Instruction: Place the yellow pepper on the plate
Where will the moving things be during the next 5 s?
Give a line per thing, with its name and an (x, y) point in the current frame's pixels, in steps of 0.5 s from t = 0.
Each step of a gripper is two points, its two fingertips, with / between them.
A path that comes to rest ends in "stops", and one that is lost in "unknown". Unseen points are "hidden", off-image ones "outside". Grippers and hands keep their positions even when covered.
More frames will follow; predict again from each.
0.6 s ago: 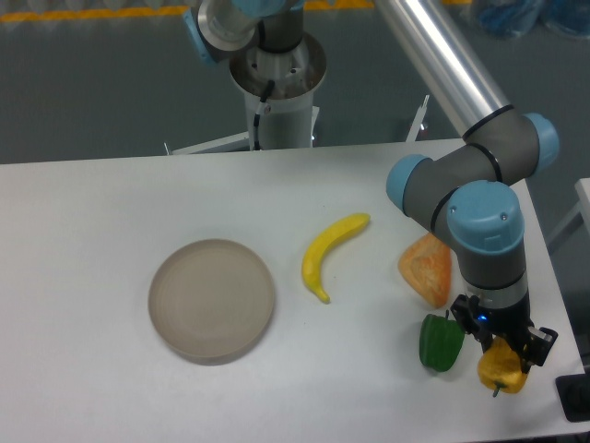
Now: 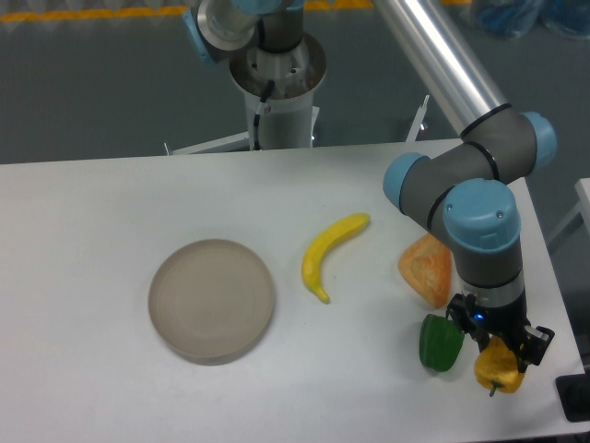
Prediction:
yellow bell pepper: (499, 364) (438, 337) (377, 310) (305, 295) (252, 287) (231, 288) (219, 295) stops
gripper: (523, 364)/(495, 352) (513, 362)/(485, 350) (416, 315)/(388, 306) (315, 297)/(289, 290) (269, 286)/(246, 278) (237, 289)/(215, 282) (234, 294)/(211, 287) (236, 298)/(211, 290) (246, 299)/(200, 284) (278, 298)/(229, 283) (378, 283)/(324, 270)

